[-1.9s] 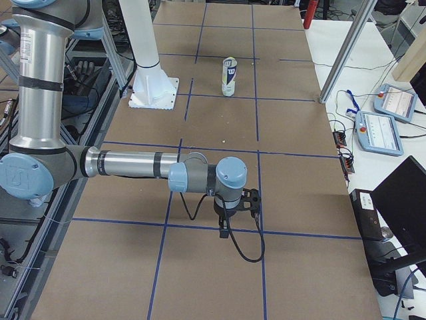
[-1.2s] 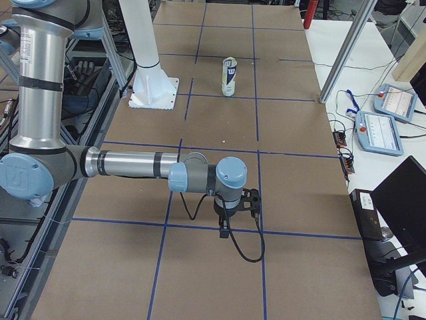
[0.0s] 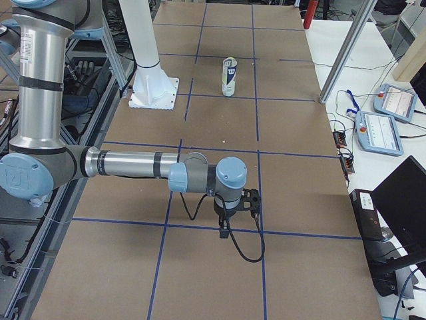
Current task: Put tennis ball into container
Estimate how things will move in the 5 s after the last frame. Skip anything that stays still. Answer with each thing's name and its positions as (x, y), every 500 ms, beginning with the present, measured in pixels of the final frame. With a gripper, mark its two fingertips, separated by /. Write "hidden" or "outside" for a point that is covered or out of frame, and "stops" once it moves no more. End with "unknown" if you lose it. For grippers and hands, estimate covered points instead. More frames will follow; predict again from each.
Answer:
yellow tennis ball: (230, 63) (230, 63) (230, 63) (230, 63) (230, 63) (230, 63) (230, 63) (230, 63) (230, 63) (232, 51) (235, 36)
robot's left gripper: outside (248, 20)/(248, 25) (239, 43)/(239, 49) (234, 51)/(234, 58) (232, 55)/(232, 63) (230, 59)/(231, 67) (231, 61)/(231, 69) (230, 63)/(230, 71) (230, 65)/(230, 71) (230, 58)/(230, 63) (235, 36)/(237, 41)

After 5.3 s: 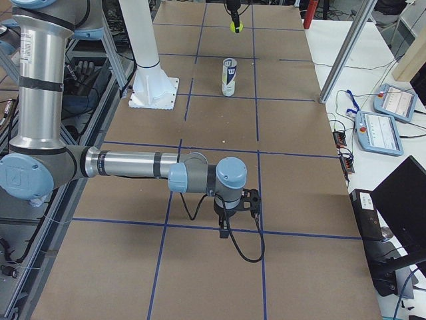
yellow tennis ball: (236, 27) (234, 35) (232, 44) (230, 52) (230, 57) (230, 61) stops
robot's left gripper: (235, 31)/(237, 36) (230, 37)/(232, 41) (231, 46)/(234, 51) (227, 56)/(231, 62) (227, 59)/(230, 65) (227, 59)/(230, 65) (226, 56)/(231, 64) (227, 49)/(229, 57) (240, 30)/(239, 38) (248, 9)/(245, 16) outside/(240, 2)

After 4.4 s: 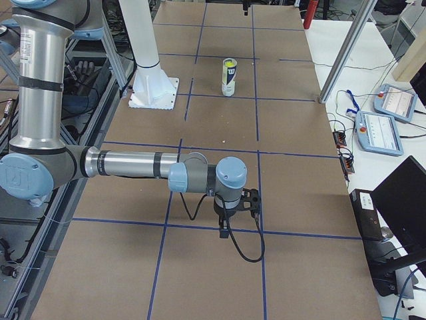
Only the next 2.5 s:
robot's left gripper: (248, 11)/(245, 19) outside/(241, 2) outside/(235, 1) outside stops

